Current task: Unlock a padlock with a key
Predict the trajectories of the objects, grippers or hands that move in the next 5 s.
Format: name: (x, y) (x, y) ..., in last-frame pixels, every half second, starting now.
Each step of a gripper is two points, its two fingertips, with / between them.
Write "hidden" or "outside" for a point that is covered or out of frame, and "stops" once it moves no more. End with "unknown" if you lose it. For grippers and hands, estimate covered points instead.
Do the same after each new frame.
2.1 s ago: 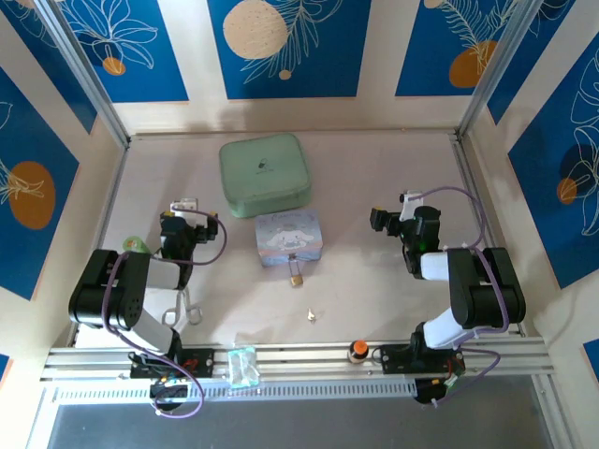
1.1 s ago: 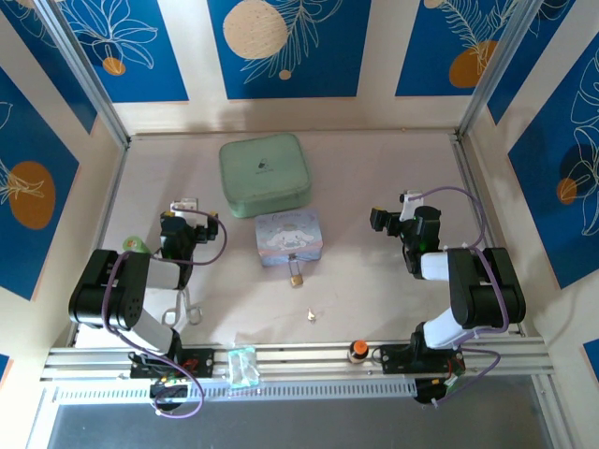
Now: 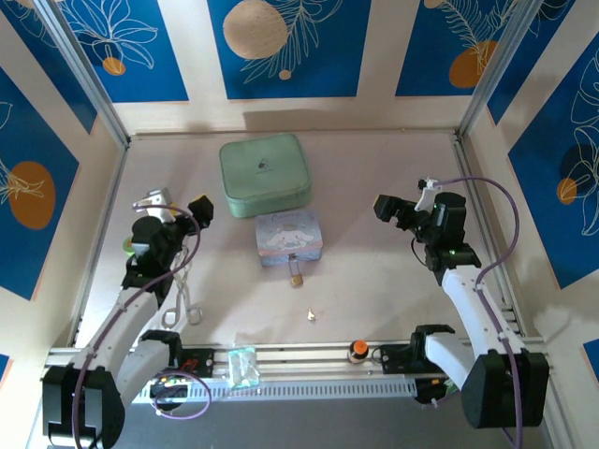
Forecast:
left gripper: (155, 212)/(200, 197) (204, 236)/(232, 238) (240, 263)/(259, 267) (260, 280)/(277, 285) (262, 282)/(279, 287) (260, 283)/(277, 287) (259, 282)/(276, 285) stops
right gripper: (377, 198)/(422, 211) (333, 254)/(369, 249) (313, 295)/(339, 285) (306, 319)/(322, 307) (309, 321)/(317, 311) (310, 319)/(315, 313) (301, 309)/(304, 305) (294, 301)/(297, 297) (296, 303)/(298, 299) stops

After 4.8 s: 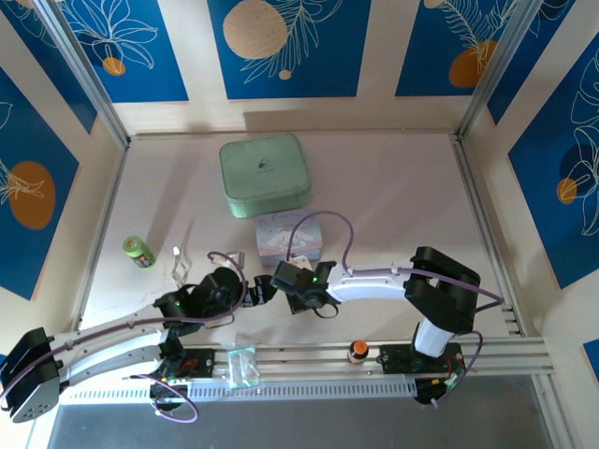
left gripper: (255, 281)/(271, 285) (261, 276)/(275, 283) (268, 269)/(280, 284) (278, 260)/(285, 290) (282, 257)/(287, 294) (280, 262)/(283, 292) (279, 265)/(282, 291) (284, 271)/(288, 290) (287, 278)/(289, 285) (279, 265)/(282, 269) (276, 250)/(279, 253)
right gripper: (295, 308)/(298, 304) (299, 305)/(302, 301) (297, 300)/(300, 295) (289, 292)/(290, 287) (283, 290)/(284, 285) (283, 294)/(284, 289) (286, 297)/(287, 292) (290, 297)/(291, 293) (292, 297)/(293, 292) (295, 279)/(296, 274) (294, 264)/(295, 261)

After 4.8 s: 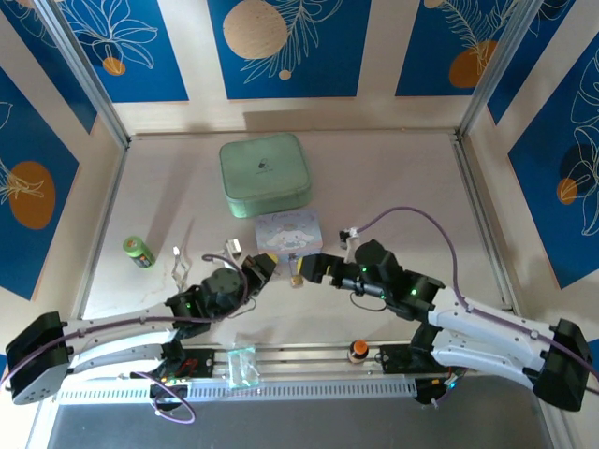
small metal key: hidden hidden (278, 250) (279, 244) (278, 244) (279, 244) (289, 249) (310, 262) (325, 269) (326, 272) (327, 276)
left gripper: (274, 256)/(277, 260) (279, 242)/(282, 245) (284, 227)/(286, 230) (285, 223)/(287, 226) (285, 223)/(287, 226) (280, 224)/(282, 227) (266, 231)/(278, 231) (266, 254)/(290, 252) (283, 274)/(302, 277) (288, 277)/(302, 279) (292, 277)/(302, 277)
right gripper: (298, 268)/(299, 264) (290, 261)/(291, 257) (282, 254)/(283, 251) (281, 246)/(282, 244) (280, 246)/(281, 243) (281, 246)/(282, 243) (291, 252)/(292, 249) (312, 265)/(313, 261) (326, 272)/(327, 268) (328, 274)/(329, 271) (329, 278)/(330, 275)

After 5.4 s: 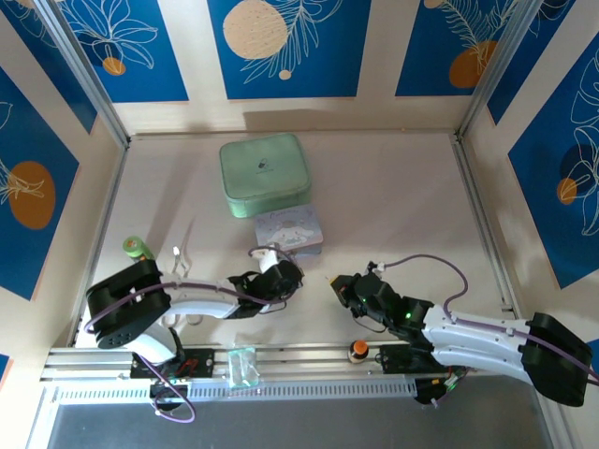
small metal key: (328, 279) (324, 277) (314, 269) (312, 269) (314, 269) (314, 269) (313, 269) (313, 269) stops
left gripper: (293, 273)/(302, 272) (296, 267)/(303, 268) (299, 263)/(302, 268) (299, 262)/(303, 267) stops
right gripper: (330, 282)/(331, 279) (326, 280)/(327, 277) (315, 273)/(317, 270) (314, 273)/(316, 270) (316, 273)/(318, 270) (316, 273)/(318, 271) (315, 274)/(317, 271) (314, 274)/(316, 271) (314, 273)/(316, 271) (314, 271)/(316, 268) (314, 268)/(316, 265)

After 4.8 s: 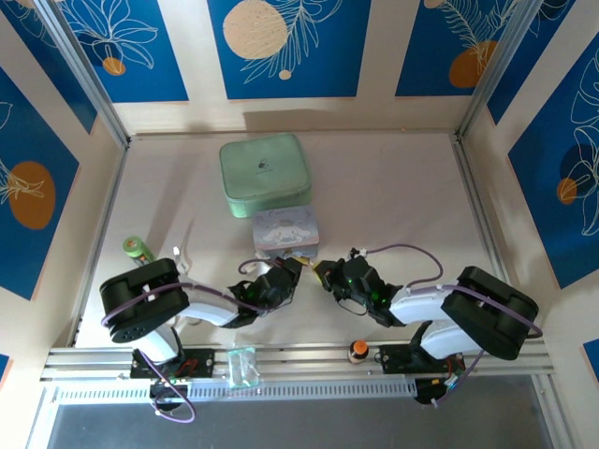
small metal key: (312, 265) (313, 264) (315, 266) (316, 270) (319, 275) (326, 279) (328, 281) (328, 283) (326, 283) (327, 280) (329, 277)
brass padlock: (300, 258) (303, 259) (305, 262) (307, 267) stops
lavender cartoon tin box: (285, 233) (291, 236) (297, 240) (302, 243) stops
left gripper: (299, 258)/(301, 264) (302, 258)/(304, 264) (304, 261)/(306, 266) (307, 266)/(308, 272) (308, 268)/(309, 275) (313, 270)/(313, 278) (315, 271)/(314, 280) (313, 272)/(312, 281) (312, 271)/(312, 279) (312, 267)/(313, 276) (313, 266)/(314, 275)
right gripper: (314, 268)/(315, 266) (315, 268)/(317, 265) (317, 269)/(319, 266) (318, 273)/(320, 270) (321, 279)/(323, 276) (327, 282)/(329, 280) (329, 285)/(331, 282) (329, 287)/(331, 284) (327, 287)/(329, 284) (328, 283)/(330, 281) (330, 281)/(332, 278)

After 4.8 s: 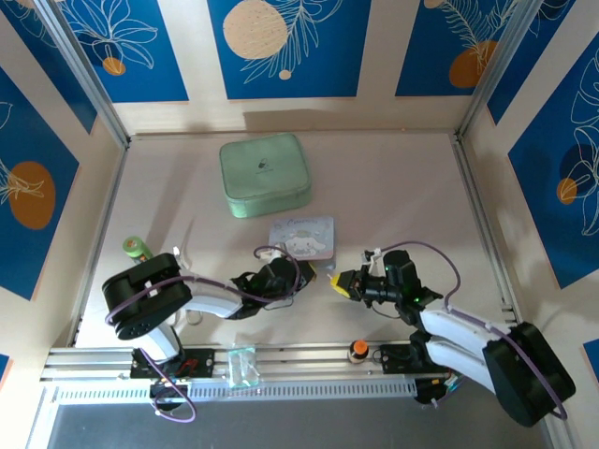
small metal key: (330, 278) (328, 276) (325, 273) (325, 271) (329, 269) (331, 266) (330, 266) (331, 266) (329, 265) stops
brass padlock: (310, 270) (311, 268) (313, 265) (315, 263) (318, 261) stops
lavender cartoon tin box: (302, 245) (302, 244) (302, 242) (302, 240) (304, 237) (306, 233) (306, 231) (308, 230) (309, 228) (312, 230) (316, 233)
left gripper: (313, 267)/(314, 276) (314, 264)/(315, 273) (315, 262)/(316, 270) (318, 259)/(318, 267) (322, 256)/(321, 265) (325, 254)/(324, 263) stops
right gripper: (331, 282)/(333, 279) (329, 279)/(331, 277) (326, 277)/(328, 274) (326, 275)/(328, 272) (330, 273)/(331, 270) (332, 271)/(334, 268) (331, 270)/(333, 268) (332, 270)/(334, 268) (330, 268)/(332, 266) stops

